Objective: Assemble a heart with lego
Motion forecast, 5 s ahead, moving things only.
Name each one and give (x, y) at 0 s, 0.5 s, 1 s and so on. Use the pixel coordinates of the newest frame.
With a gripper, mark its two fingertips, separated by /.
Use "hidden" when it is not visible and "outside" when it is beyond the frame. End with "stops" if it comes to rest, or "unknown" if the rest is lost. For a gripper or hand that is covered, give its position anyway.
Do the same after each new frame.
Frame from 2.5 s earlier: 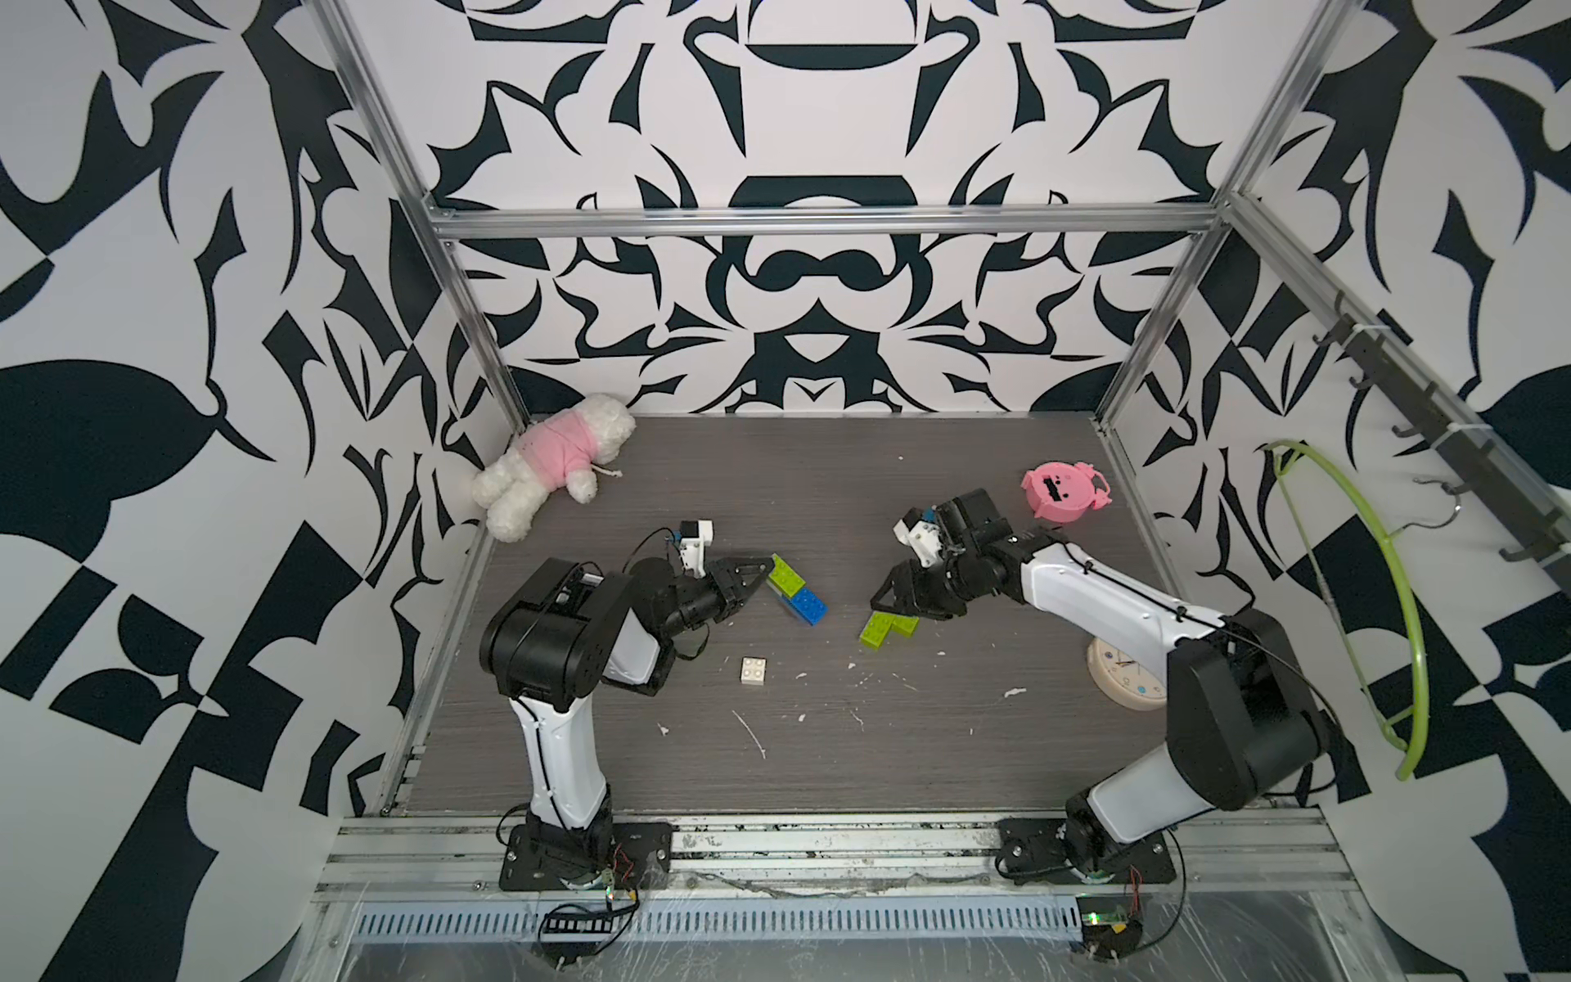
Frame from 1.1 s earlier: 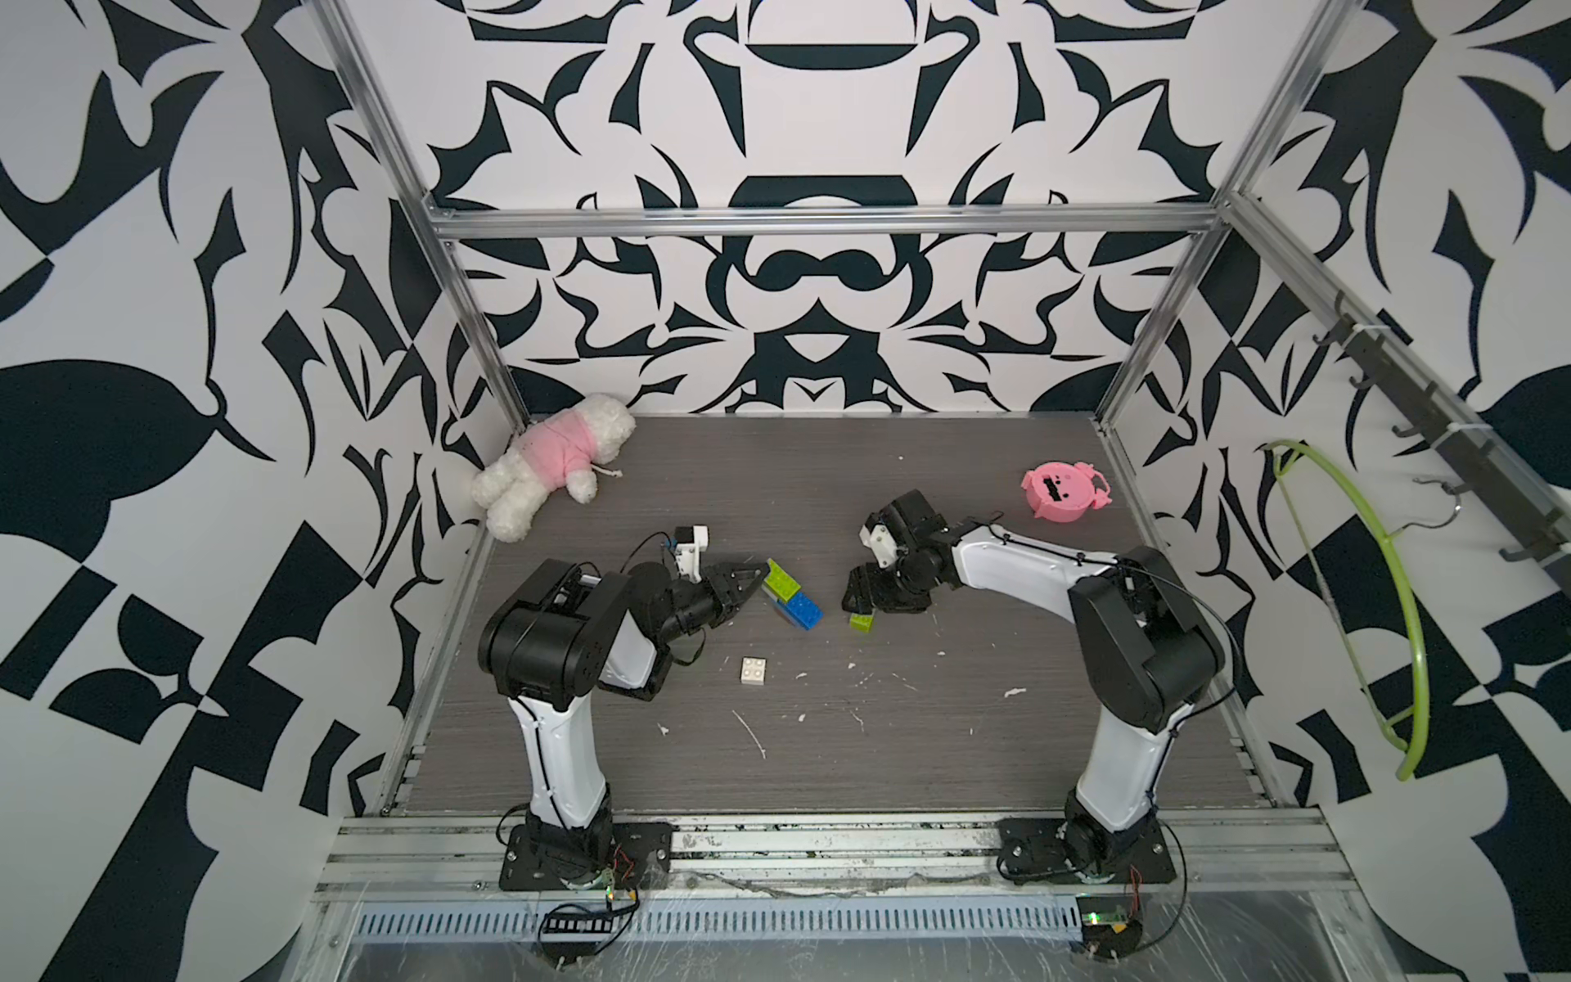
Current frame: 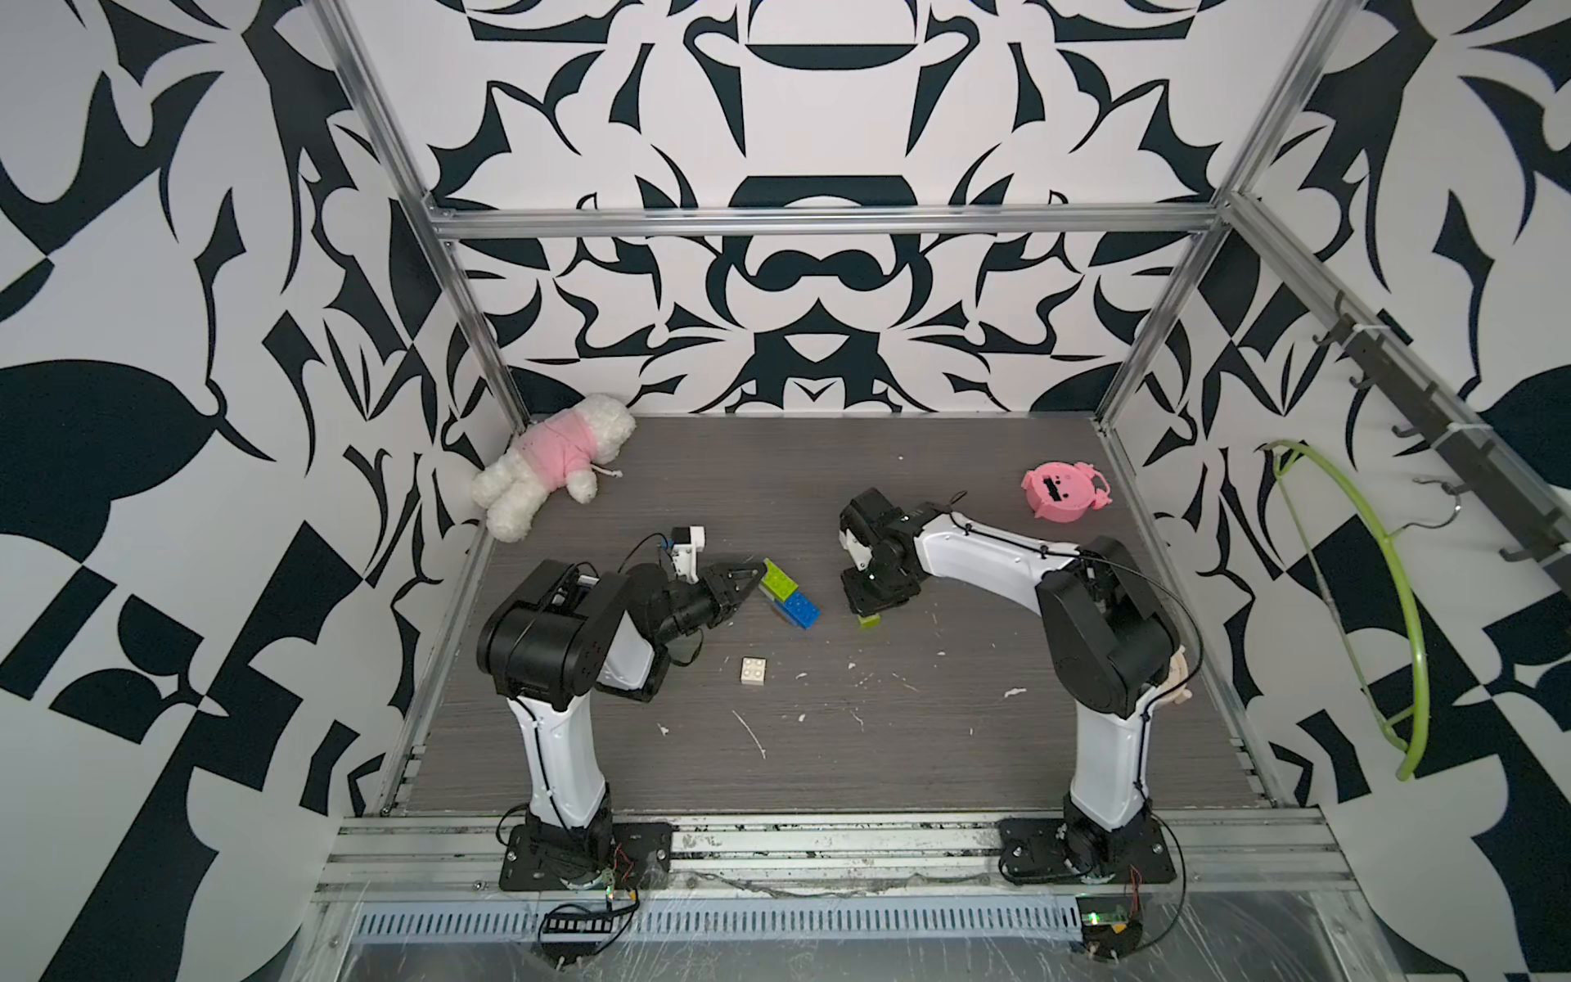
long green lego brick: (867, 609) (867, 606) (867, 606) (867, 606) (854, 608) (837, 616) hidden hidden hidden (798, 607) (798, 610)
robot's right gripper: (852, 607)/(868, 602) (851, 610)/(869, 604) (847, 610)/(870, 602) (850, 605)/(865, 600) (849, 611)/(864, 604) (816, 628)/(829, 618) (803, 608)/(816, 598) (797, 609)/(810, 598) (792, 610)/(805, 600) stops

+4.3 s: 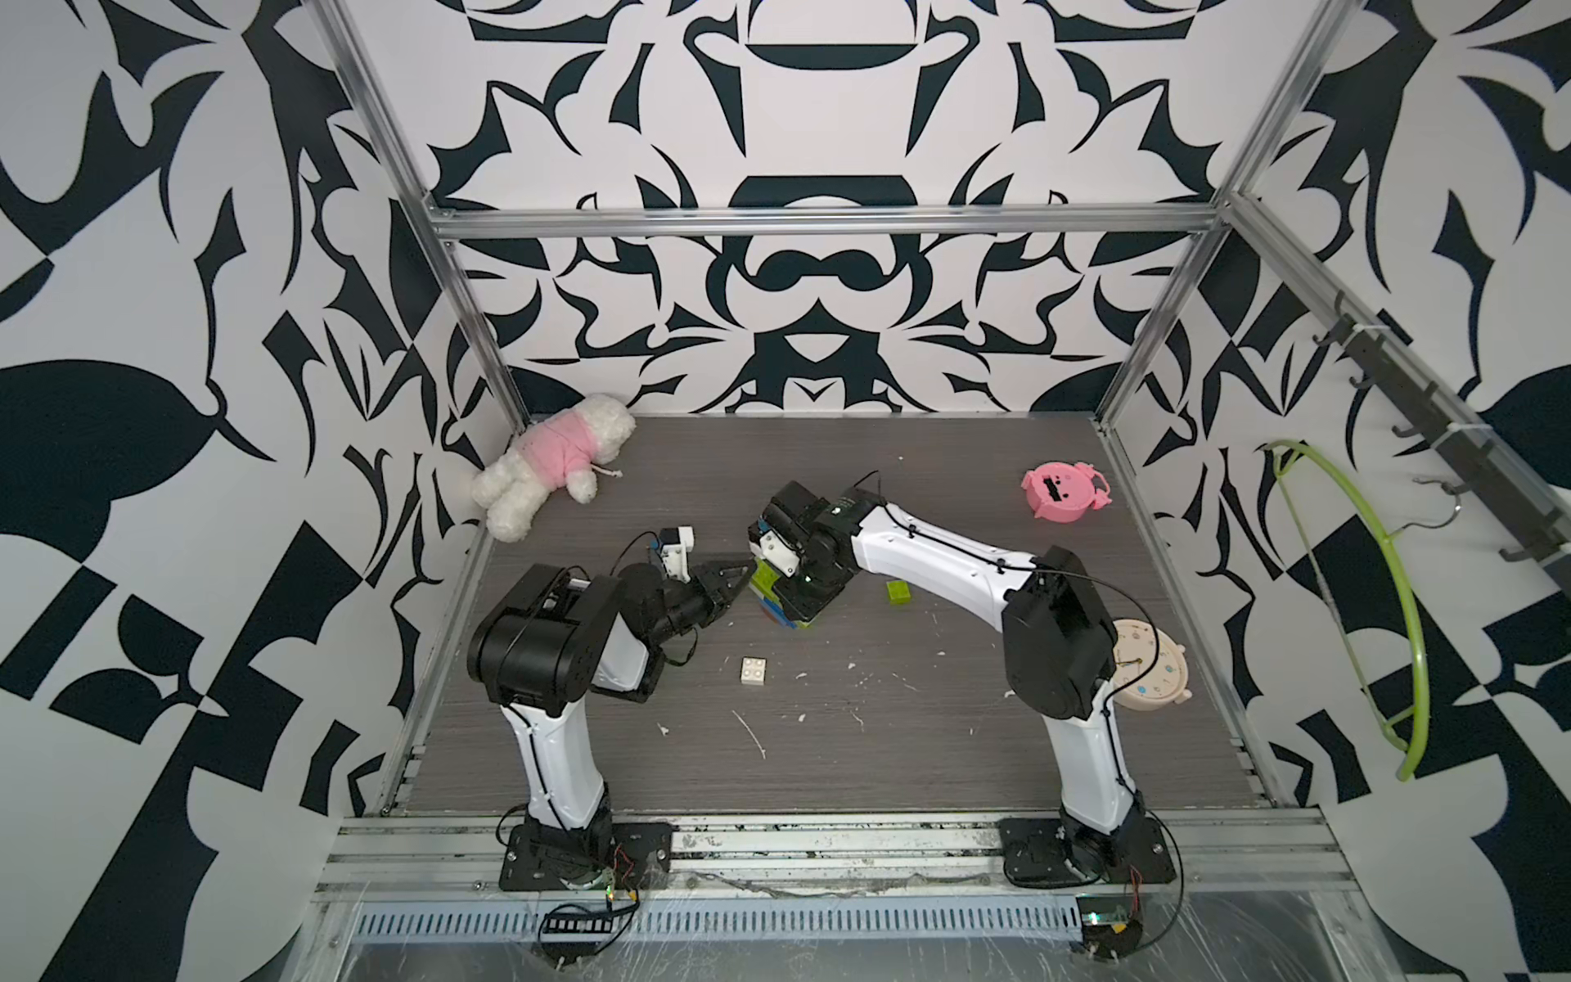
small green lego brick: (898, 592) (898, 592) (898, 592) (898, 592) (898, 592) (898, 592) hidden (896, 589) (896, 589) (880, 583) (833, 573)
robot's right gripper: (785, 613)/(798, 602) (782, 613)/(795, 603) (779, 614)/(792, 604) (785, 623)/(806, 606) (865, 582)/(890, 572) (879, 590)/(903, 583) (880, 587)/(904, 580) (882, 585)/(901, 579) (881, 586)/(899, 581) (880, 586)/(895, 581) (823, 570)/(835, 561)

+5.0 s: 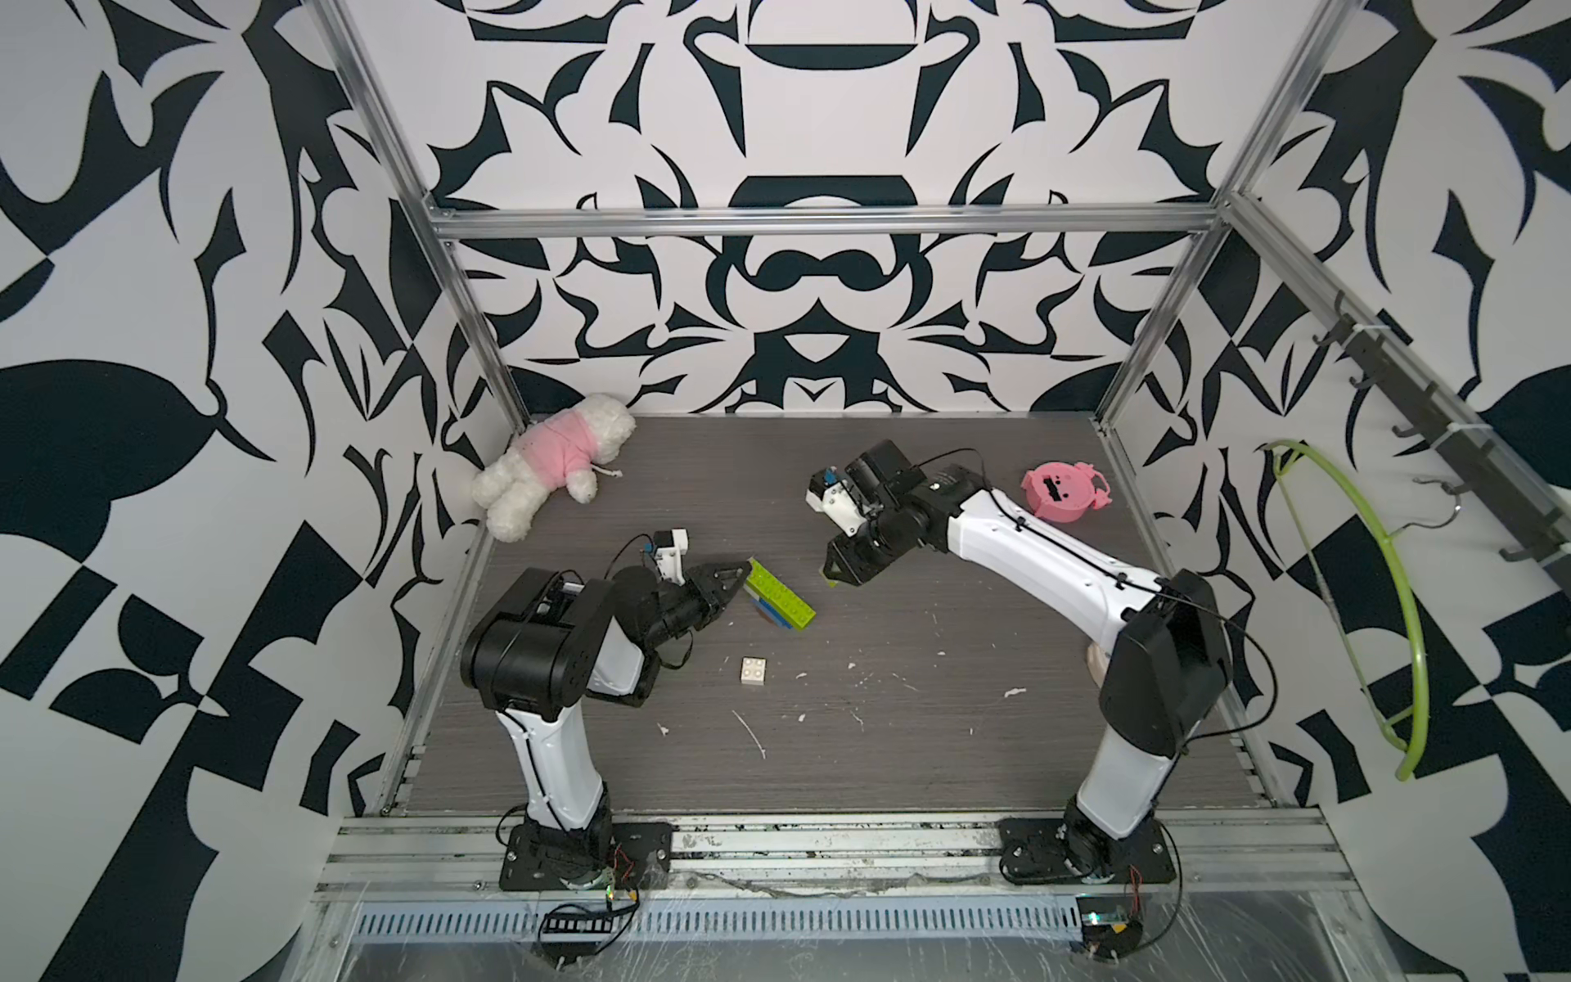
green and blue lego assembly: (771, 597) (771, 597) (771, 597) (771, 597) (771, 597) (768, 595) (767, 596) (771, 600) (781, 607) (808, 632) (811, 655)
long green lego brick: (795, 609) (795, 609) (795, 609) (795, 609) (795, 609) (792, 609) (790, 609) (793, 610) (806, 617) (830, 646) (819, 669)
small green lego brick: (835, 572) (817, 581) (799, 590) (791, 594) (789, 596) (785, 597) (784, 597) (788, 600) (802, 607) (829, 639) (820, 664)
robot's left gripper: (746, 574)/(750, 568) (746, 574)/(750, 567) (746, 574)/(750, 567) (745, 574)/(749, 567) (745, 573)/(749, 566) (742, 572)/(746, 565) (742, 573)/(745, 566) (746, 573)/(750, 566) (745, 588)/(752, 575) (743, 579)/(751, 566) (769, 607)/(780, 602)
robot's right gripper: (828, 570)/(841, 561) (791, 596)/(803, 587) (789, 599)/(800, 589) (783, 603)/(794, 593) (785, 602)/(796, 592) (781, 602)/(793, 592) (780, 609)/(800, 592) (795, 582)/(817, 566) (795, 584)/(818, 571) (815, 583)/(836, 574) (868, 628)/(885, 622)

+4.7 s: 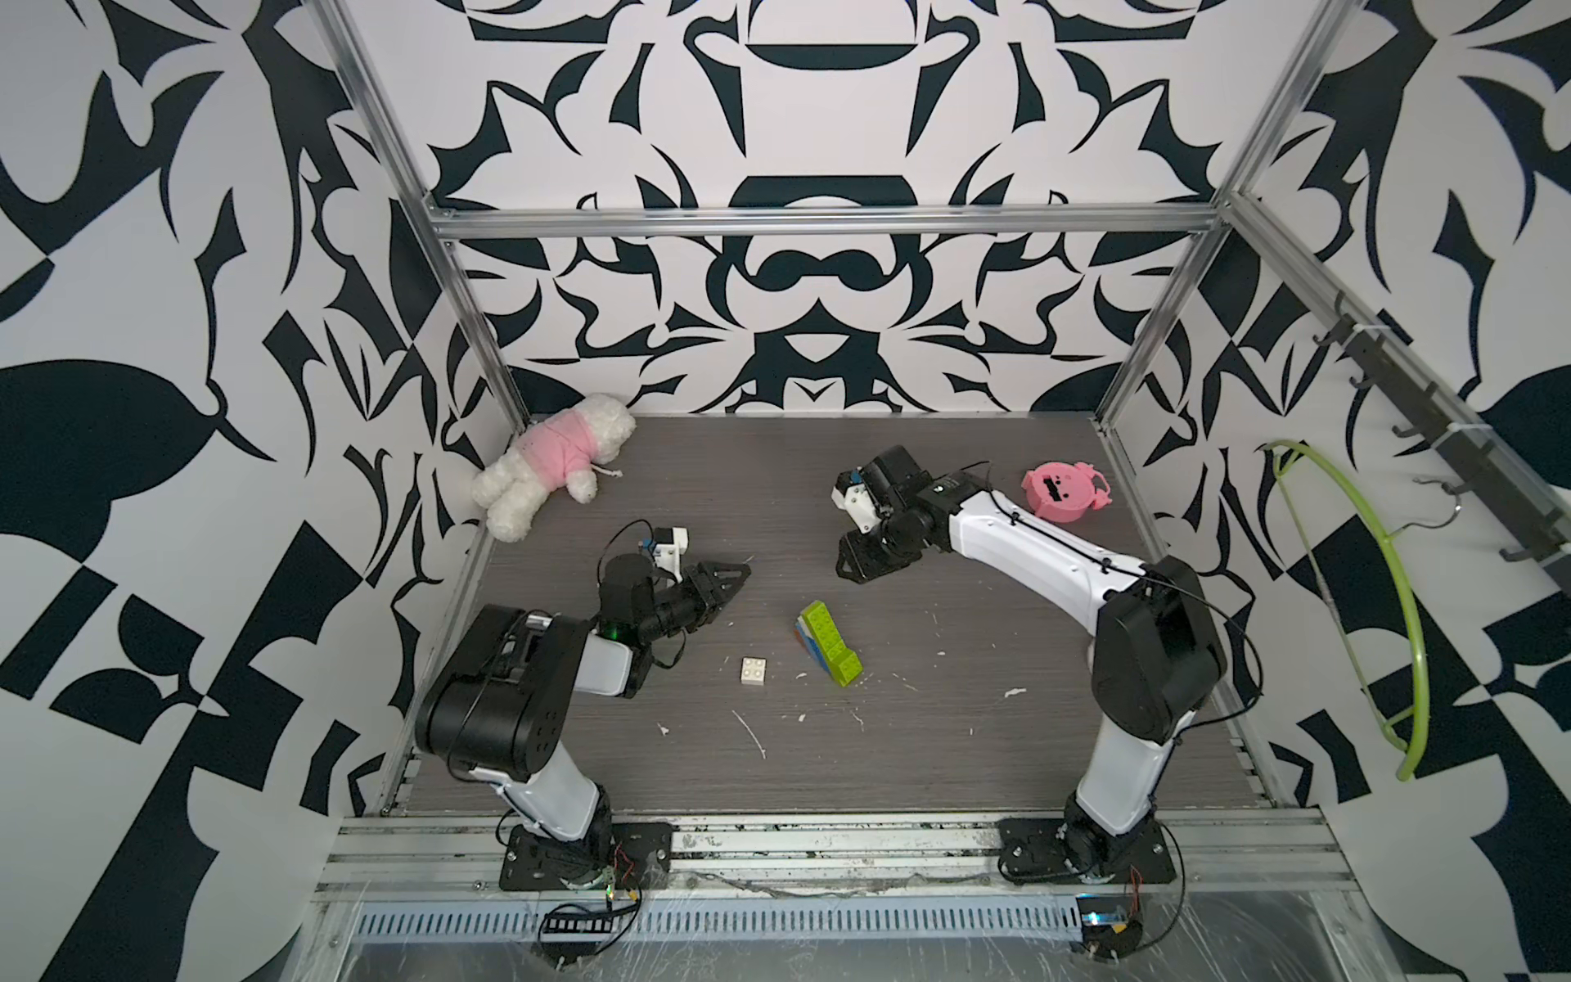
green and blue lego assembly: (822, 646) (804, 660) (785, 675) (777, 677) (776, 679) (776, 680) (776, 686) (797, 658) (816, 629) (830, 619) (831, 612)
long green lego brick: (842, 663) (804, 673) (766, 682) (758, 680) (755, 682) (754, 684) (756, 693) (778, 659) (795, 627) (808, 614) (809, 607)
small green lego brick: (842, 658) (805, 668) (768, 678) (762, 676) (760, 677) (759, 680) (758, 688) (778, 655) (795, 620) (808, 606) (809, 600)
robot's left gripper: (743, 581)/(751, 570) (774, 614)/(784, 609) (814, 593)/(827, 588) (798, 581)/(811, 575) (739, 586)/(753, 578) (736, 590)/(750, 582) (734, 589)/(749, 581) (732, 591)/(748, 582) (740, 604)/(764, 596) (760, 618)/(775, 600) (786, 614)/(793, 598)
robot's right gripper: (836, 571)/(856, 565) (876, 666)/(894, 661) (821, 679)/(838, 674) (820, 626)/(842, 614) (794, 648)/(815, 640) (784, 661)/(802, 655) (781, 657)/(793, 654) (811, 634)/(819, 636) (847, 603)/(851, 608) (861, 603)/(864, 608) (865, 600)/(867, 605)

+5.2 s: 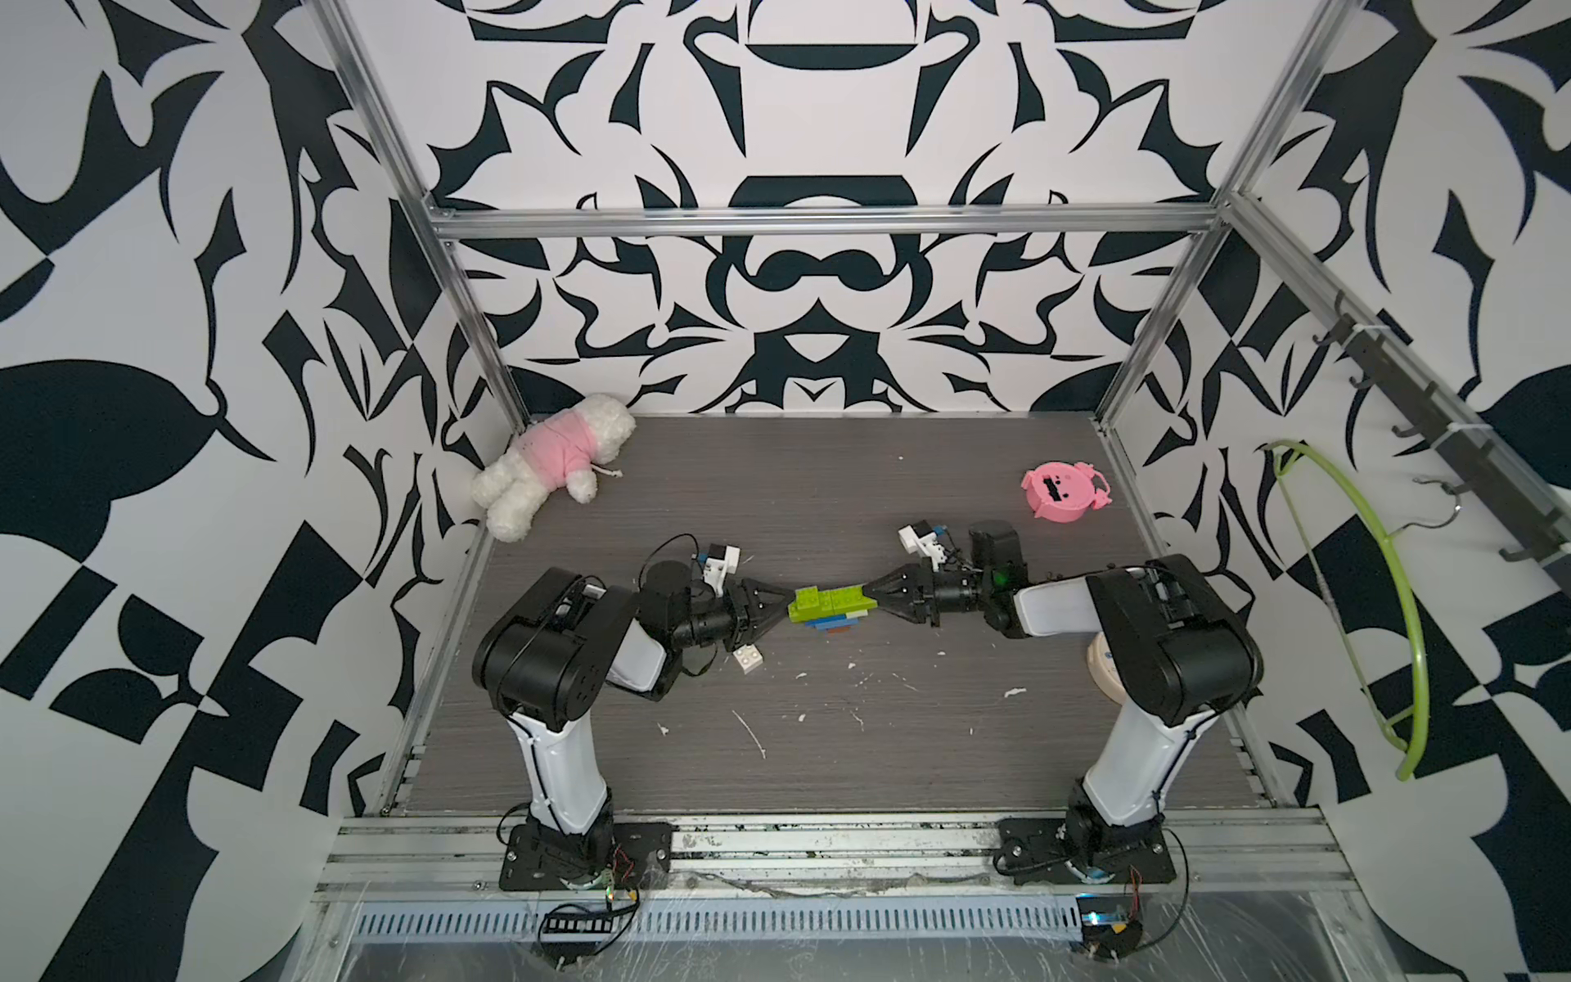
white lego brick: (749, 655) (749, 655) (749, 655) (749, 655) (749, 655) (749, 655) (750, 656) (774, 657) (874, 658) hidden hidden
robot's right gripper: (865, 598)/(867, 604) (865, 591)/(866, 597) (866, 590)/(870, 600) (877, 594)/(886, 607) (799, 681)/(820, 666) (746, 681)/(772, 654) (737, 670)/(758, 649) (760, 666)/(773, 654) (883, 674)/(898, 668) (880, 649)/(907, 641) (882, 674)/(905, 665)

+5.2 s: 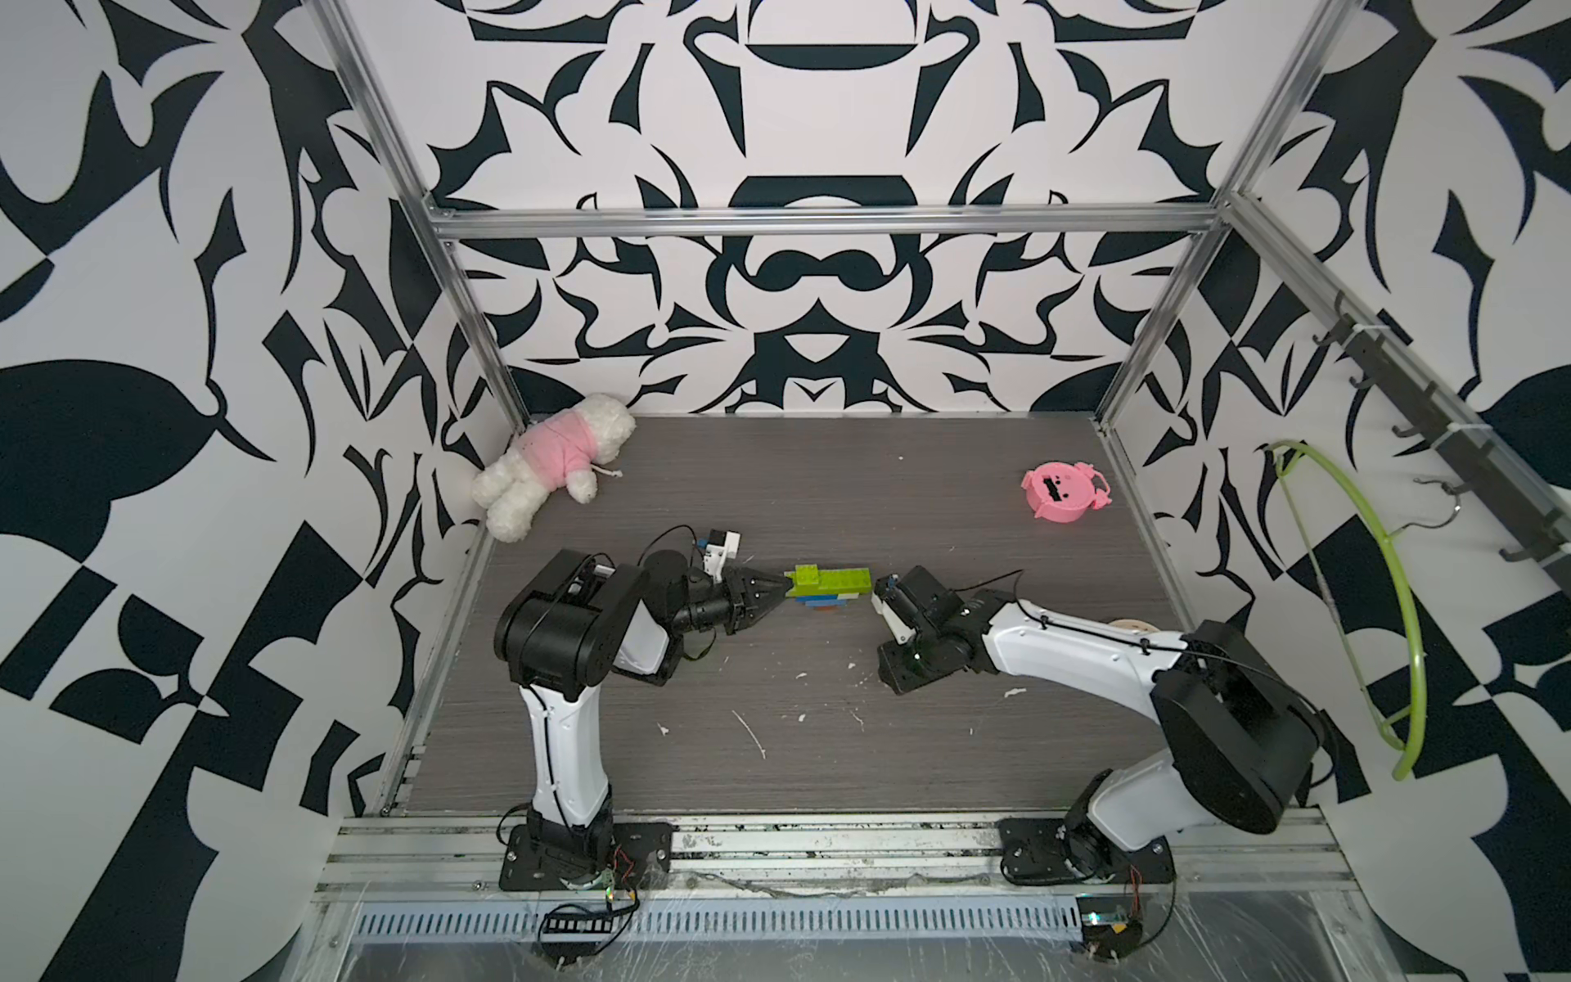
green and blue lego assembly: (827, 589) (825, 589) (820, 587) (806, 578) (798, 575) (797, 570) stops
long green lego brick: (808, 579) (806, 579) (801, 577) (789, 568) (781, 565) (781, 560) (781, 555) stops
small green lego brick: (808, 572) (806, 571) (801, 570) (789, 560) (783, 557) (783, 551) stops
robot's left gripper: (789, 591)/(791, 584) (789, 592)/(791, 584) (782, 587)/(785, 580) (769, 573)/(772, 566) (762, 570)/(766, 563) (760, 564)/(764, 557) (760, 559)/(764, 552) stops
robot's right gripper: (881, 676)/(904, 667) (883, 670)/(898, 664) (854, 575)/(865, 564) (845, 566)/(852, 555) (832, 562)/(838, 550) (815, 557)/(821, 544) stops

